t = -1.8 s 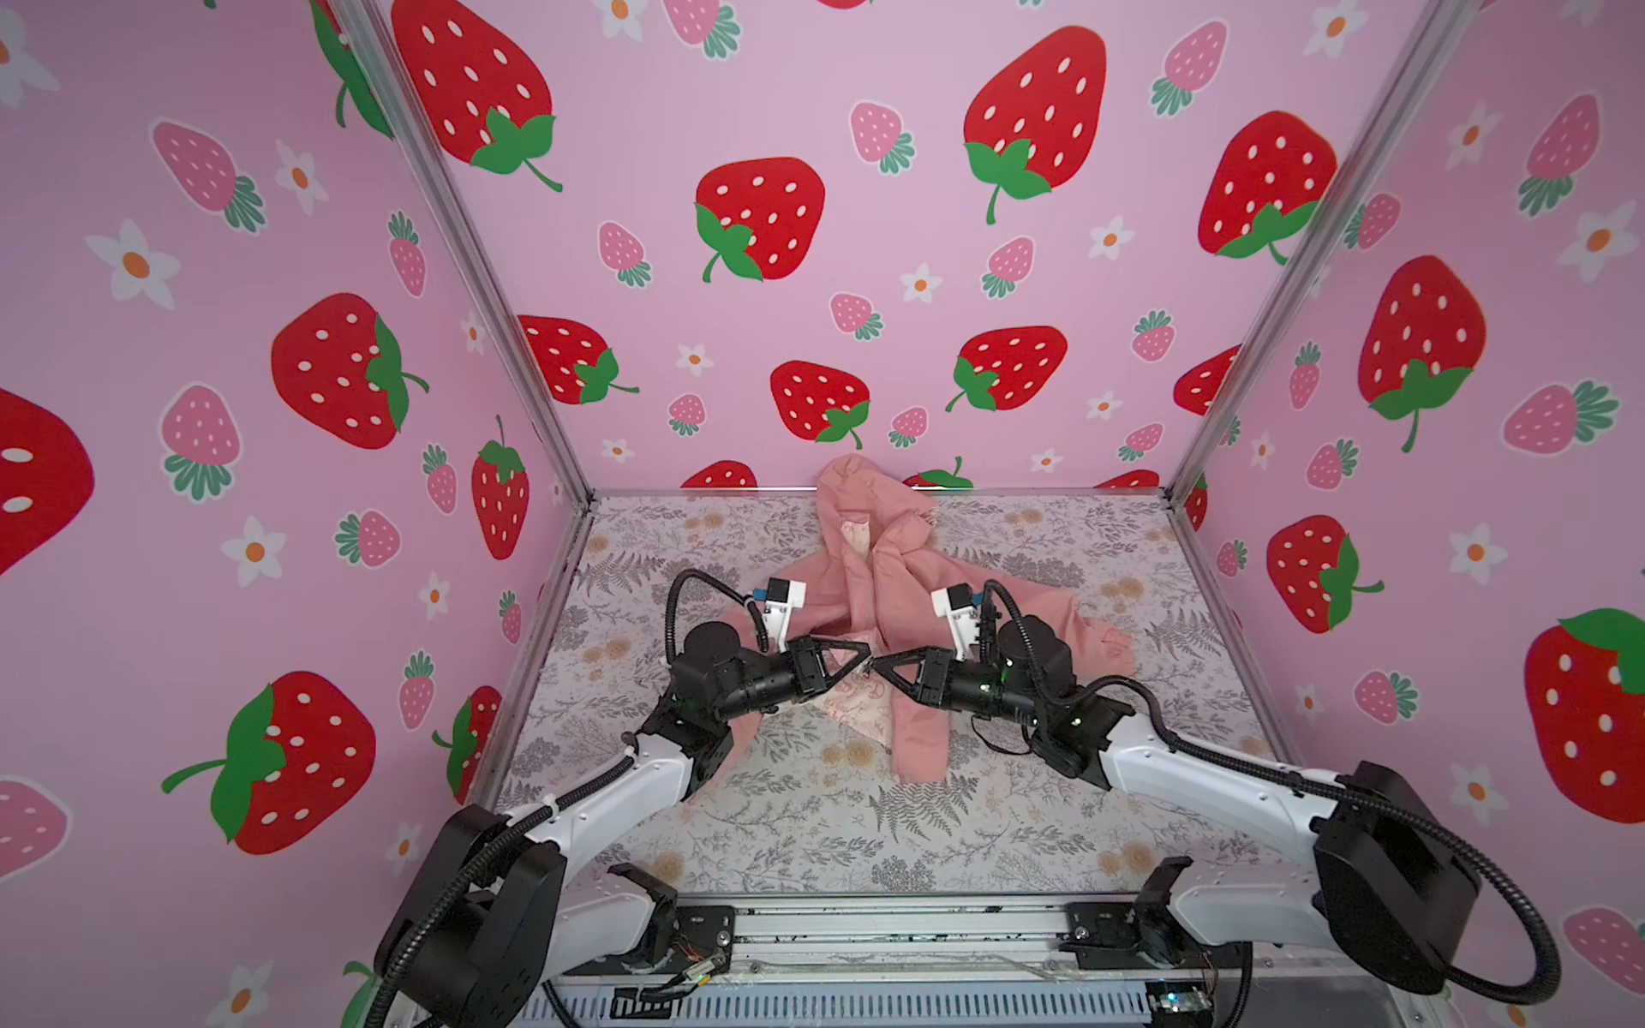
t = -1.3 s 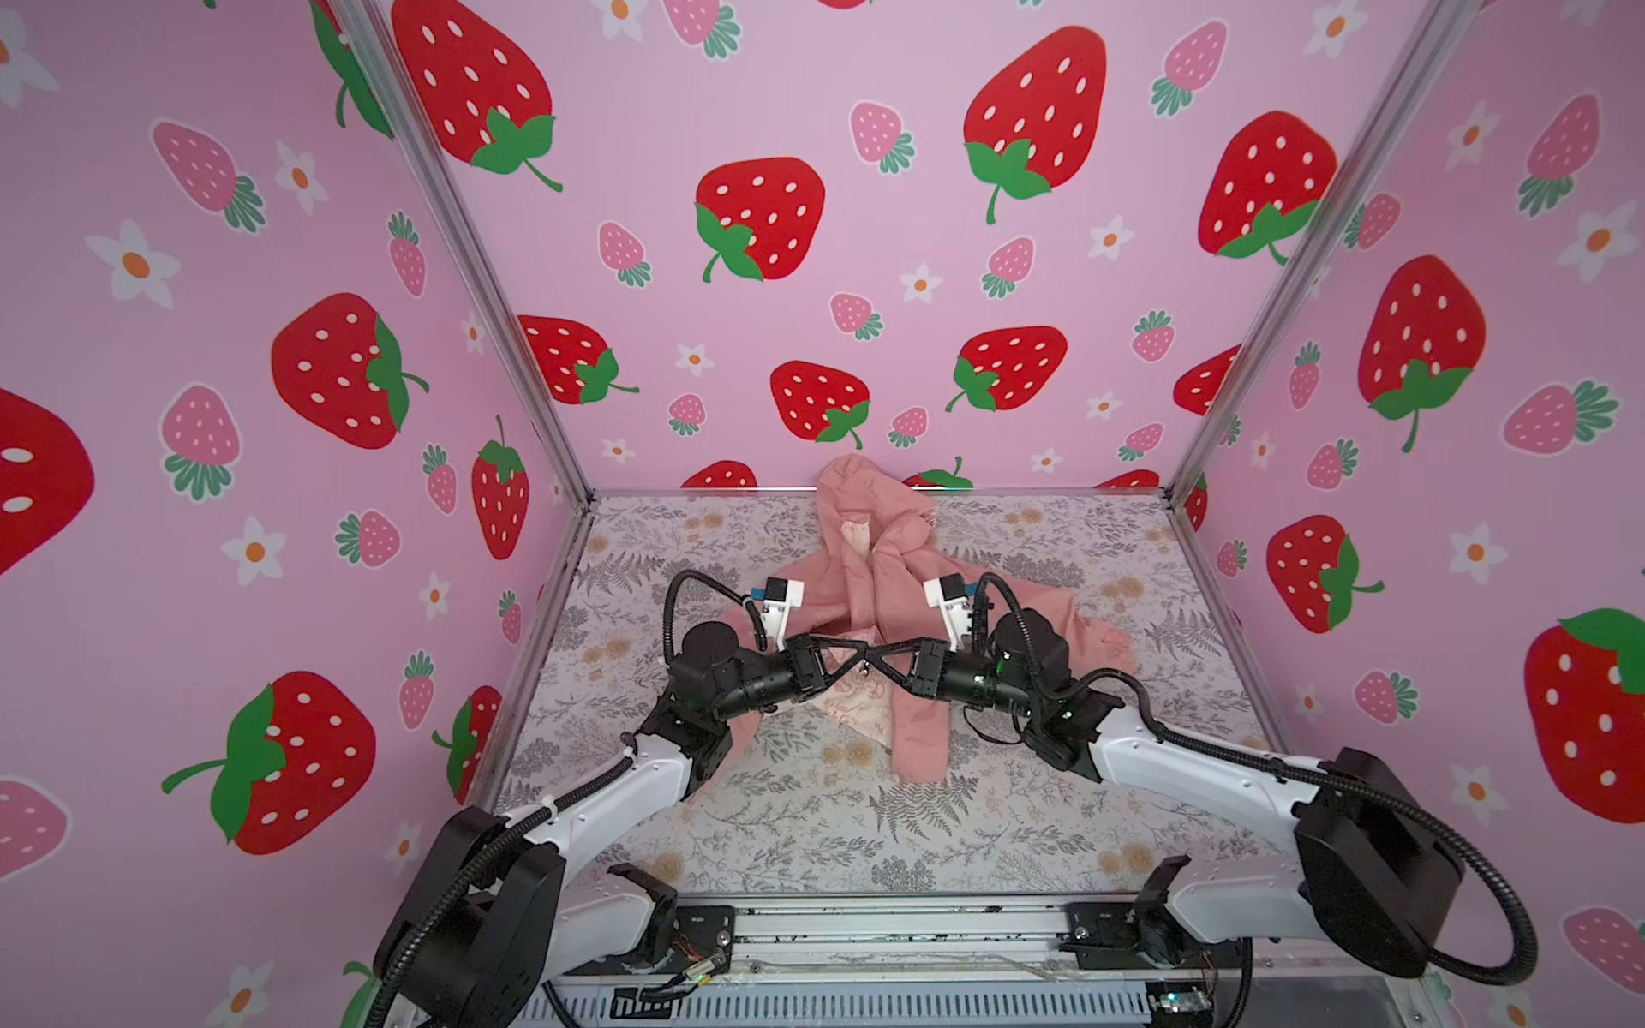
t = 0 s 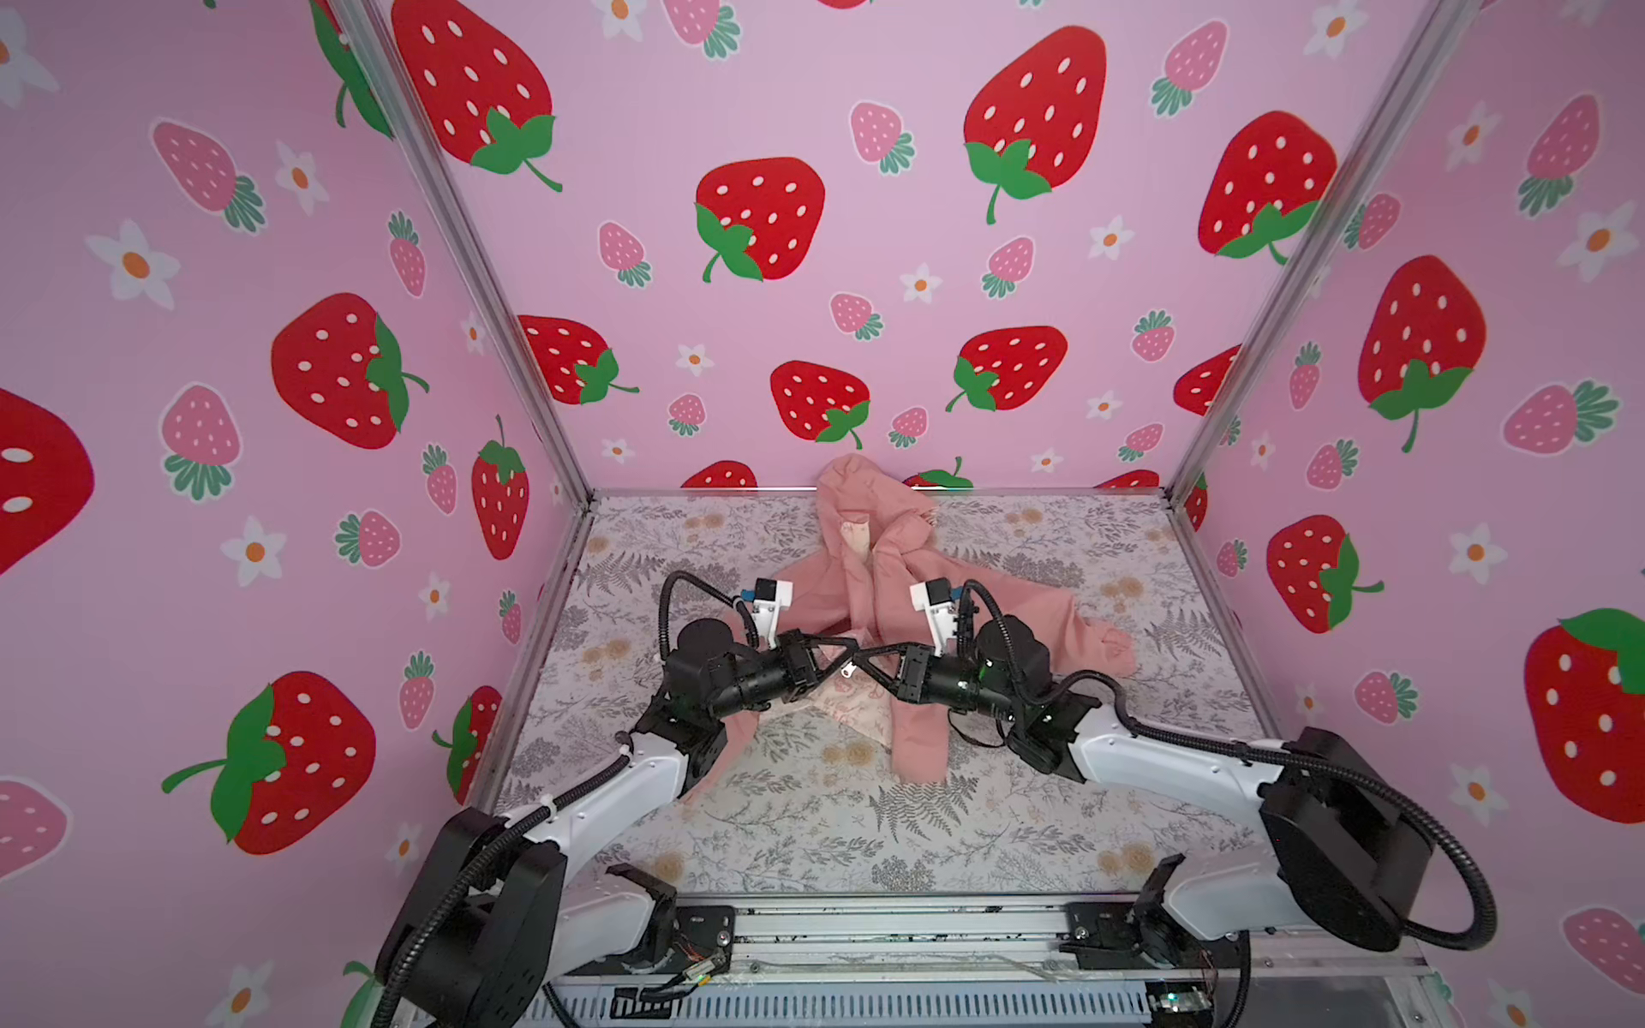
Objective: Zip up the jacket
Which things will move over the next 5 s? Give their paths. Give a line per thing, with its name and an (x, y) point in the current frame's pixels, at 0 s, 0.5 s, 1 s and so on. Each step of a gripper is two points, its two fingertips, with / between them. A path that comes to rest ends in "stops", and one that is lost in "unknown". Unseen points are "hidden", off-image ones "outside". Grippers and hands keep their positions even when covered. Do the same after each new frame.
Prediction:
robot's right gripper: (851, 662)/(853, 663) (849, 668)/(852, 669) (857, 691)/(868, 693) (875, 648)/(879, 654) (864, 641)/(867, 648) stops

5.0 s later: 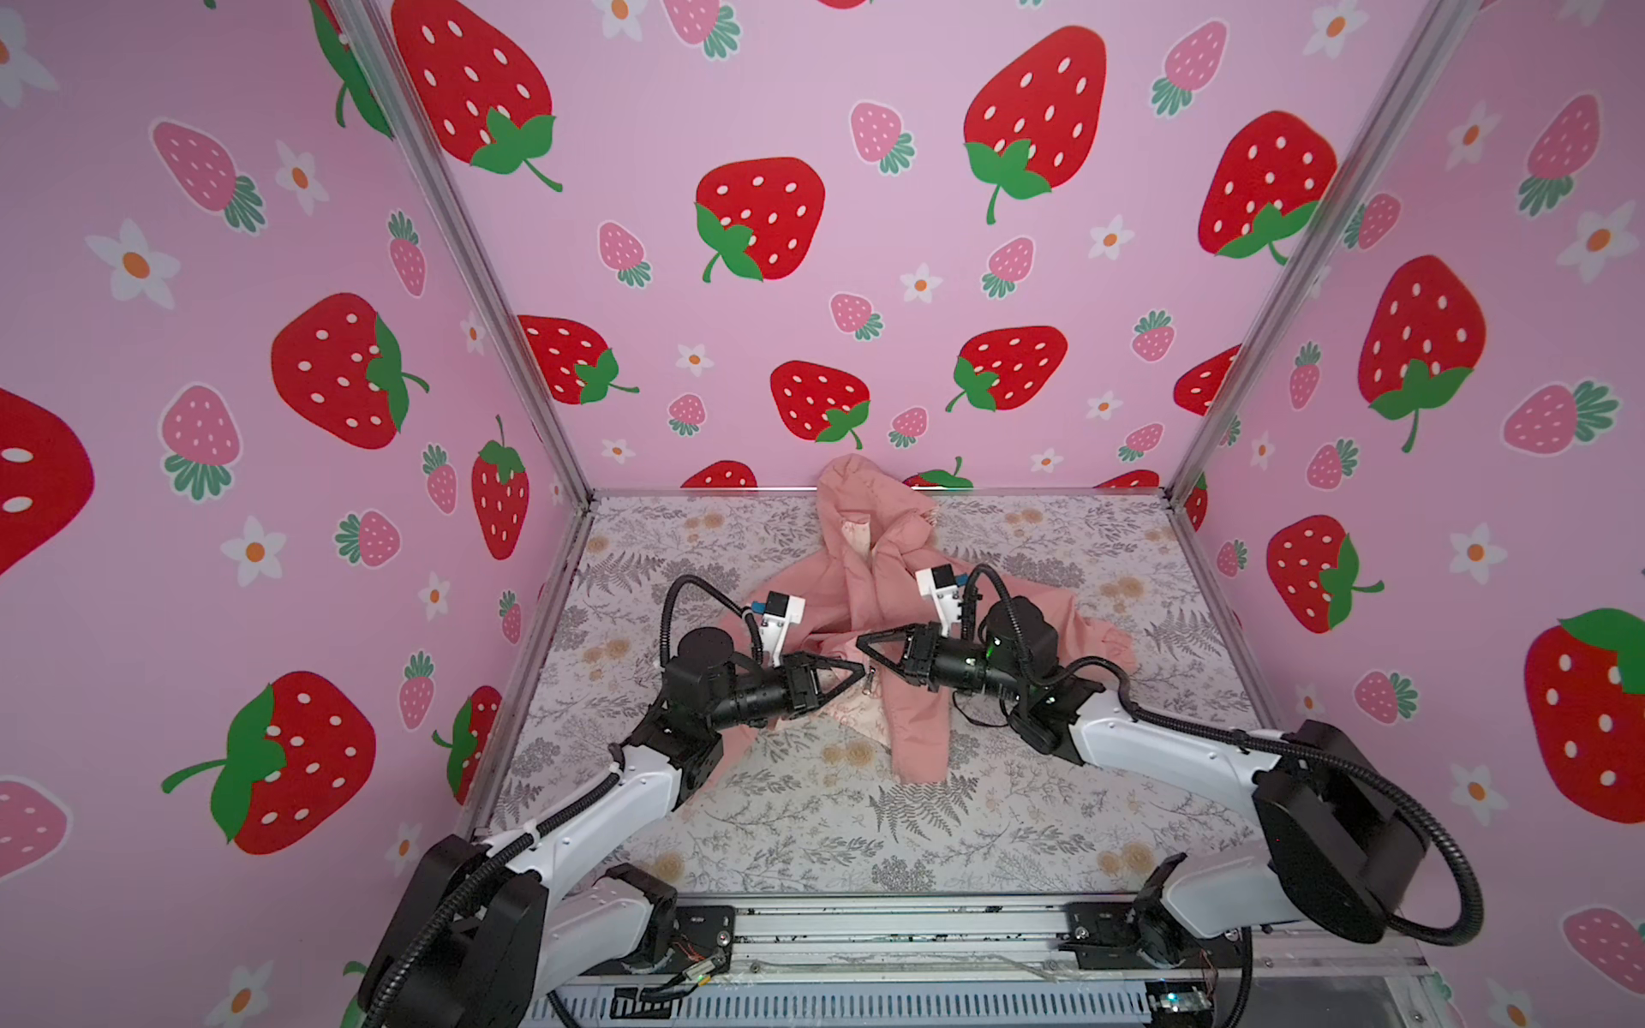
robot's left gripper: (861, 672)/(862, 671) (861, 677)/(861, 677) (849, 684)/(849, 684) (845, 686)/(845, 686) (845, 686)/(845, 685) (843, 687)/(843, 687) (841, 686)/(842, 686) (840, 685)/(840, 685) (835, 683)/(835, 683) (827, 671)/(828, 671) (844, 669)/(844, 669)
robot's right gripper: (857, 645)/(857, 645) (870, 649)/(878, 654) (927, 783)/(941, 790) (920, 790)/(932, 802) (914, 770)/(925, 782) (892, 769)/(898, 776) (888, 764)/(893, 768) (887, 764)/(887, 764) (890, 739)/(890, 739) (907, 732)/(907, 732) (901, 713)/(901, 713)

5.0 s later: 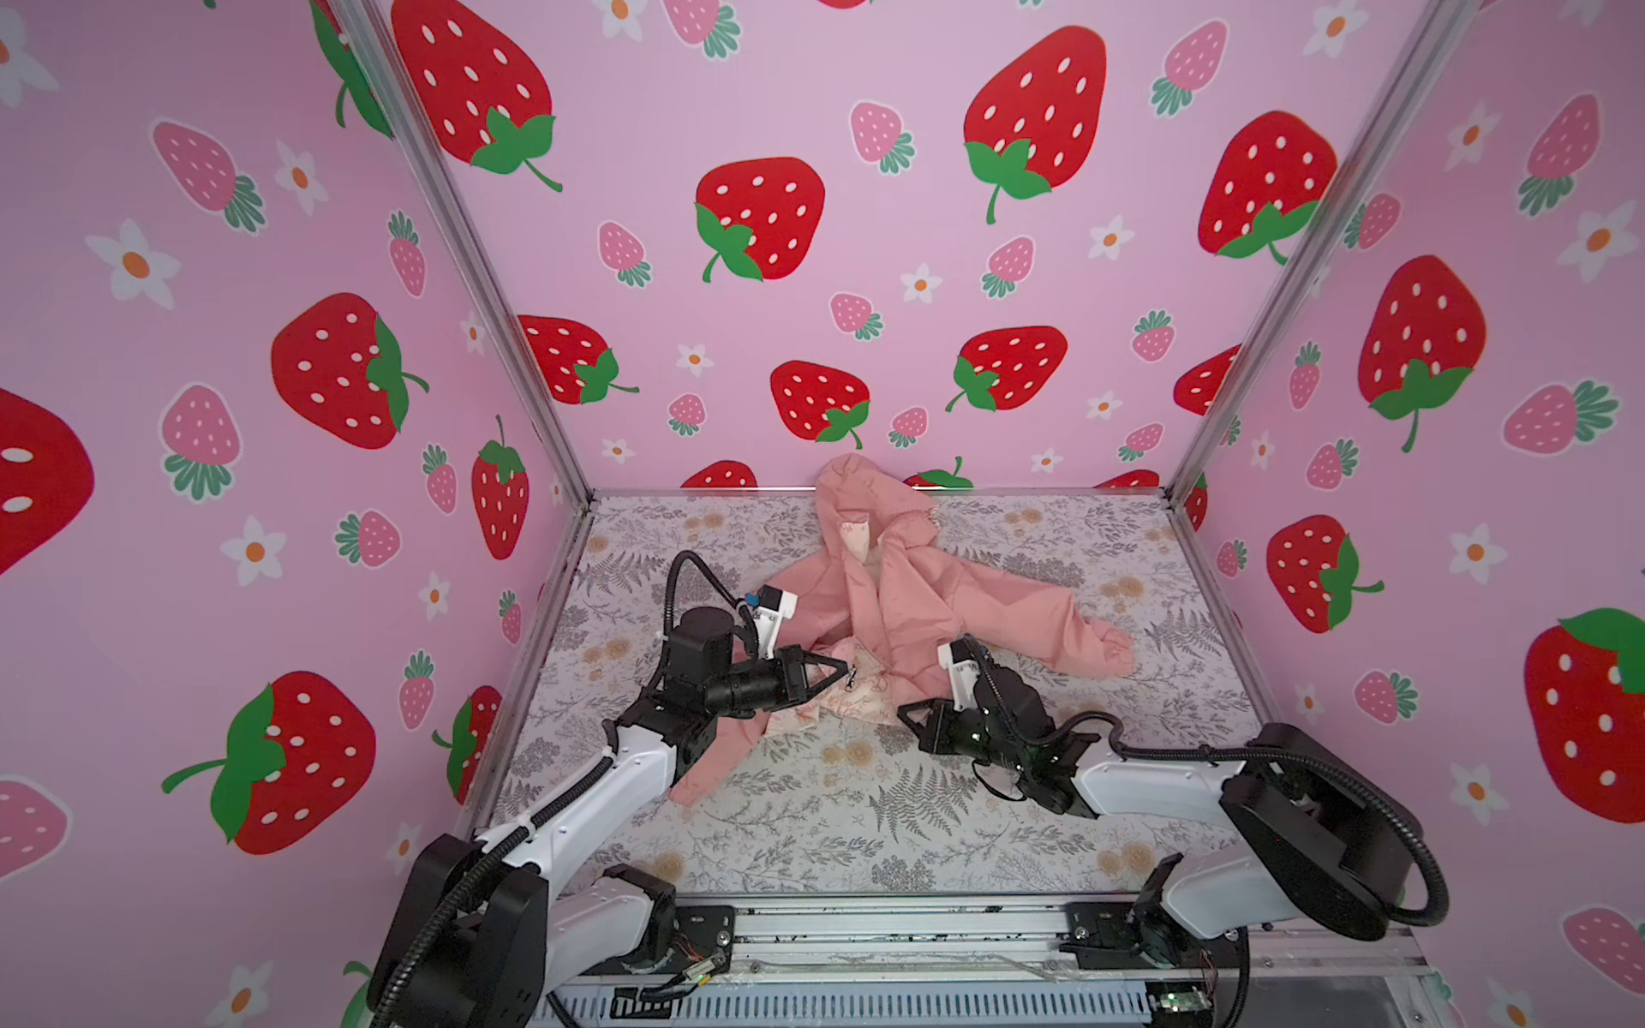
robot's left gripper: (844, 668)/(844, 668) (851, 646)/(851, 646) (853, 632)/(853, 632) (859, 619)/(859, 619) stops
robot's right gripper: (900, 712)/(900, 712) (887, 678)/(887, 678) (901, 622)/(901, 622) (894, 606)/(894, 606) stops

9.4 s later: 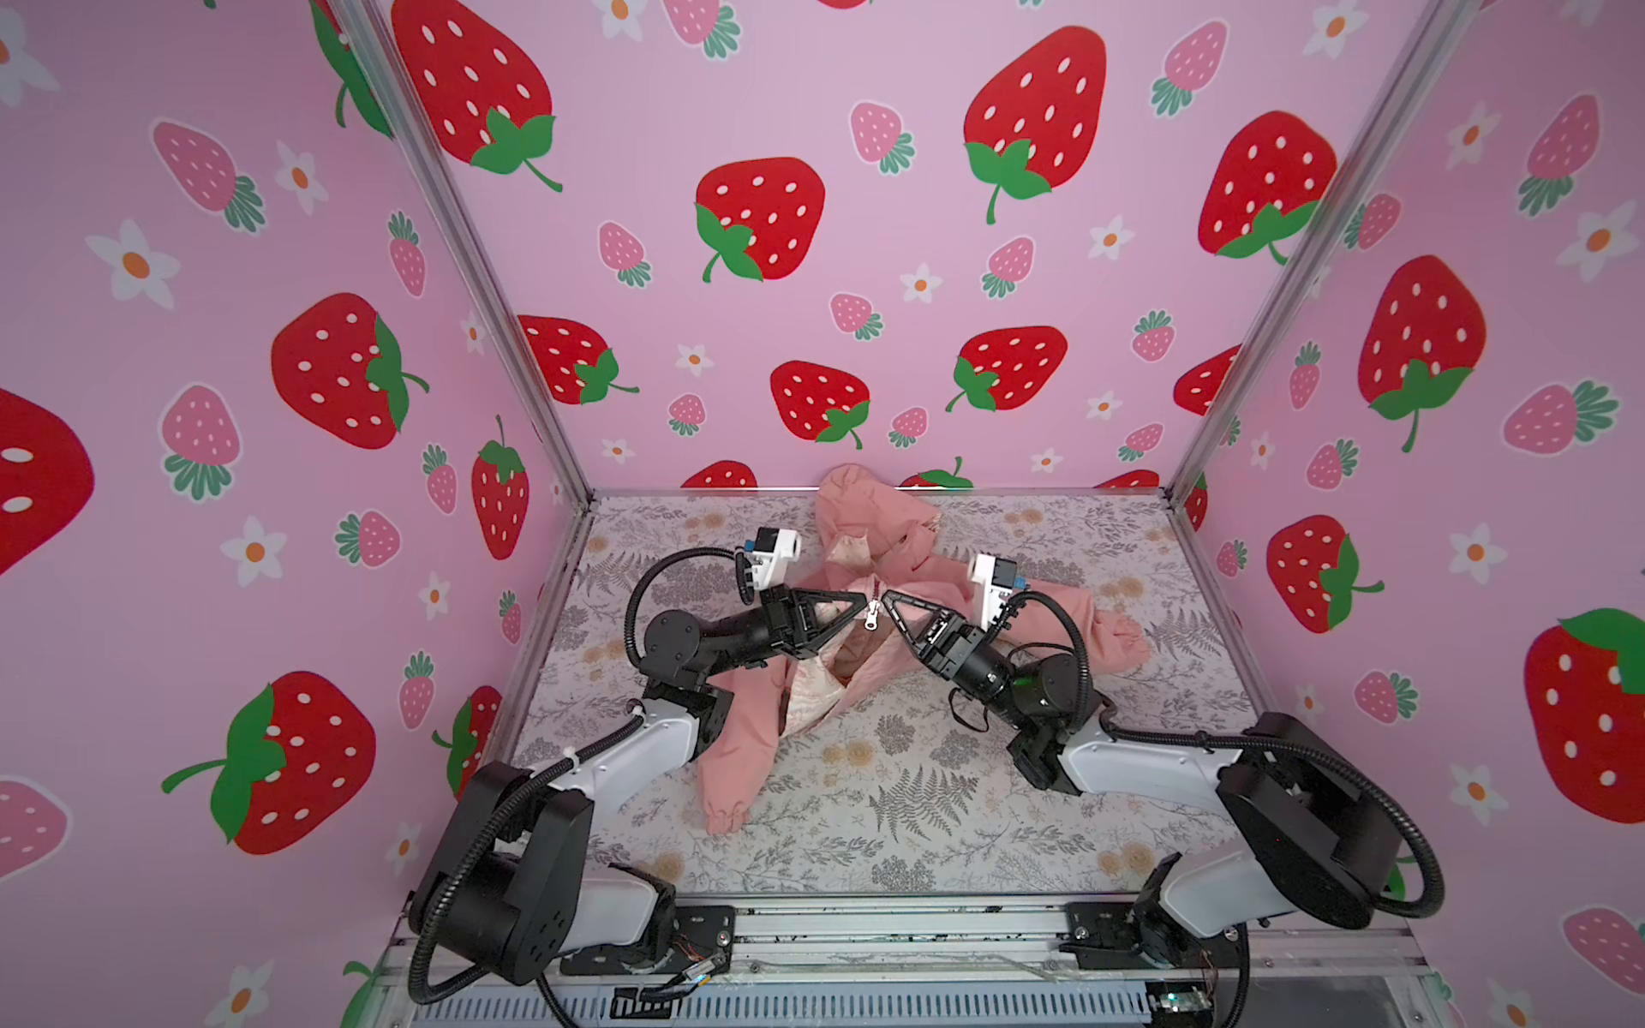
robot's left gripper: (864, 602)/(864, 602) (864, 601)/(864, 601) (864, 598)/(864, 598) (866, 596)/(866, 596) (865, 595)/(865, 595) (867, 589)/(867, 589) (865, 583)/(865, 583) (849, 565)/(848, 565) (848, 564)/(848, 564) (844, 577)/(844, 577) (838, 619)/(838, 619)
robot's right gripper: (883, 599)/(883, 599) (882, 600)/(882, 600) (883, 600)/(883, 600) (883, 604)/(882, 604) (883, 604)/(883, 604) (884, 604)/(884, 604) (883, 599)/(883, 599) (864, 583)/(864, 583) (858, 590)/(858, 590) (855, 601)/(855, 601) (848, 638)/(848, 638)

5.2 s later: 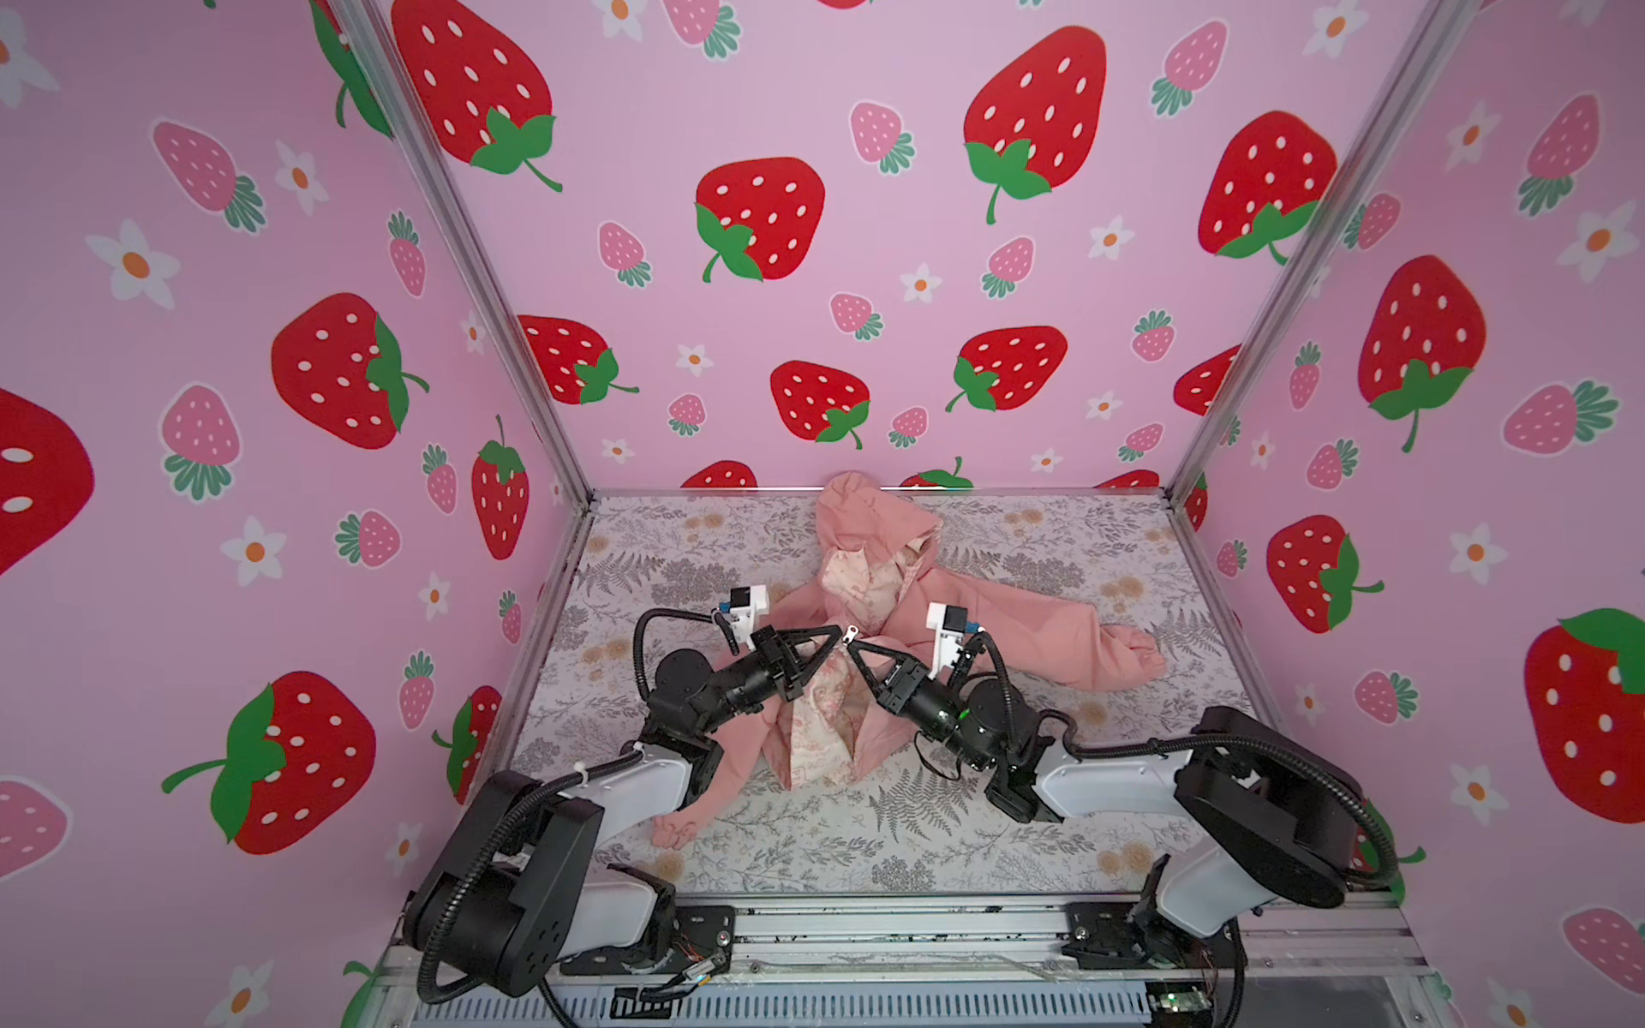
robot's left gripper: (837, 630)/(837, 630) (826, 625)/(826, 625) (835, 634)/(835, 634) (840, 642)/(840, 642) (841, 643)/(841, 643) (841, 643)/(841, 642) (841, 649)/(840, 633) (845, 681)/(852, 668) stops
robot's right gripper: (847, 651)/(847, 651) (847, 734)/(855, 734) (888, 646)/(908, 632) (863, 658)/(876, 645) (851, 652)/(861, 641) (850, 645)/(855, 641) (851, 642)/(851, 642) (848, 639)/(848, 639) (834, 650)/(834, 650) (837, 645)/(837, 645) (848, 641)/(848, 641)

